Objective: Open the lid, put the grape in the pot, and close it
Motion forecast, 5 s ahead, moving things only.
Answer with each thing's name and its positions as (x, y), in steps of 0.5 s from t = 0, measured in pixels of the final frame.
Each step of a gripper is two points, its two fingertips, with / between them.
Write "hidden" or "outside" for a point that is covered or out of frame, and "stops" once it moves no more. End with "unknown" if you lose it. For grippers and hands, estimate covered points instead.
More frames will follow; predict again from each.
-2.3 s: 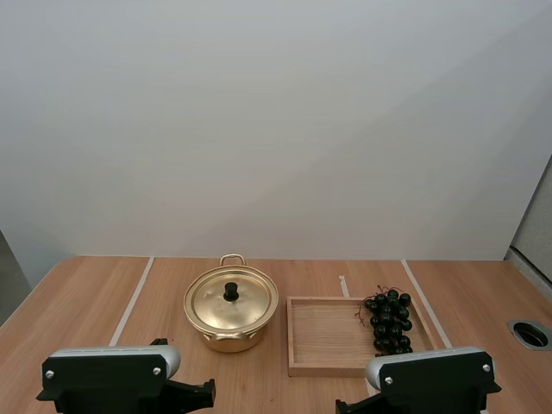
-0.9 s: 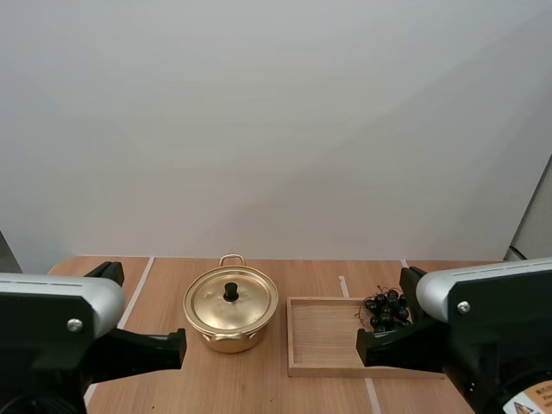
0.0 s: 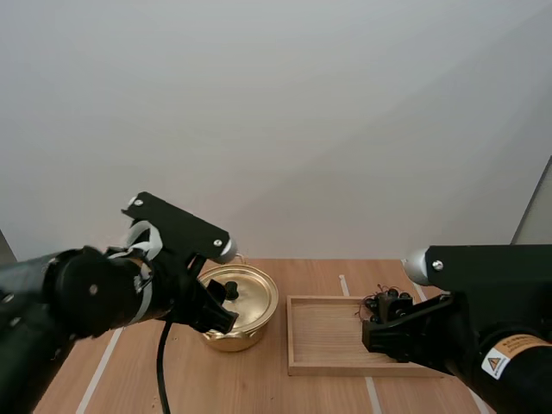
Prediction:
gold pot lid: (231, 298) (231, 298) (231, 298) (231, 287) (223, 243) (202, 211) (184, 181) (170, 138) (156, 96) (81, 34) (48, 12)
bunch of dark grapes: (389, 324) (389, 324) (389, 324) (389, 324) (389, 324) (389, 324) (381, 313) (369, 294) (356, 275) (287, 274) (243, 283)
robot's left gripper: (180, 277)/(223, 302) (221, 267)/(250, 288) (228, 286)/(255, 304) (237, 289)/(247, 295) (228, 223)/(240, 233) (198, 184)/(215, 199) (192, 185)/(209, 199) (192, 186)/(209, 199) (169, 94)/(192, 111) outside outside
robot's right gripper: (382, 306)/(447, 305) (377, 314)/(438, 313) (377, 313)/(438, 313) (377, 309)/(438, 309) (369, 291)/(422, 288) (367, 306)/(413, 304) (371, 311)/(412, 311) (367, 322)/(400, 321) (371, 282)/(383, 281) (294, 247)/(304, 239) (236, 263)/(244, 255)

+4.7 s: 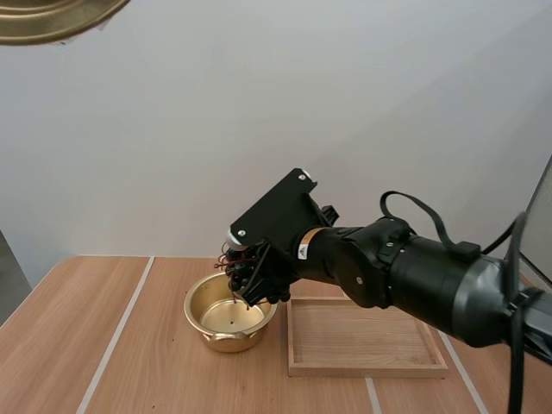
gold pot lid: (45, 7) (50, 16) (50, 16) (80, 45) (155, 153) (220, 257) (228, 291) (228, 296) stops
bunch of dark grapes: (254, 276) (235, 287) (229, 312) (229, 312) (229, 312) (229, 312) hidden hidden hidden hidden hidden
robot's left gripper: outside outside outside outside (156, 133)/(176, 145) (228, 245)/(239, 254) (234, 281)/(244, 289) (234, 283)/(243, 291) (224, 252)/(252, 275) (221, 220)/(227, 227) (202, 246)/(202, 246)
robot's right gripper: (258, 256)/(267, 247) (227, 276)/(244, 258) (227, 271)/(260, 239) (290, 256)/(290, 256) (379, 284)/(379, 284) (397, 314)/(397, 314) (401, 314)/(401, 314) (400, 314)/(400, 314) (397, 305)/(397, 305) (397, 303)/(397, 303) (405, 285)/(405, 285)

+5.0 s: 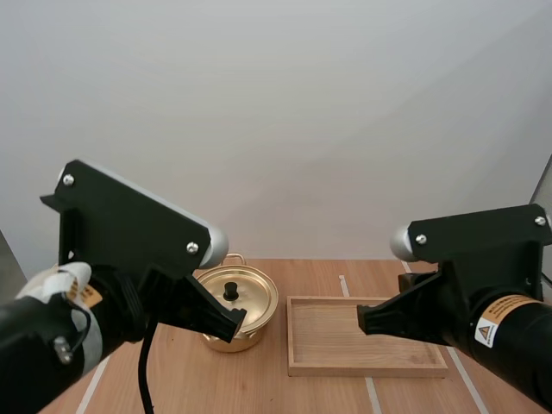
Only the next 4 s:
robot's left gripper: (202, 246)/(202, 246) (179, 247)/(179, 247) (167, 244)/(167, 244) (161, 276)/(161, 276) (170, 330)/(170, 330) (168, 351)/(168, 351) stops
robot's right gripper: (405, 285)/(405, 285) (445, 251)/(446, 251) (427, 265)/(427, 265) (401, 325)/(402, 325) (405, 325)/(405, 325) (408, 366)/(408, 366) stops

